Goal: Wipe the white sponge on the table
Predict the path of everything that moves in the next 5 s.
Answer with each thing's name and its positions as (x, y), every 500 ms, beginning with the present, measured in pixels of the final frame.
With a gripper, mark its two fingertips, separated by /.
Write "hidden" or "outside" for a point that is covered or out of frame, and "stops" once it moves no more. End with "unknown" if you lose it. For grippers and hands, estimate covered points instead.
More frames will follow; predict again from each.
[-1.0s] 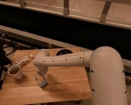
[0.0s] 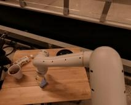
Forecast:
robot's right gripper: (39, 84)/(45, 71) (37, 82)/(46, 71) (35, 81)/(45, 71) (35, 81)/(45, 72) (35, 81)/(45, 72) (36, 81)/(44, 73) (38, 80)/(43, 75) (37, 81)/(43, 75) (34, 82)/(45, 72) (34, 83)/(45, 73) (34, 86)/(44, 76)

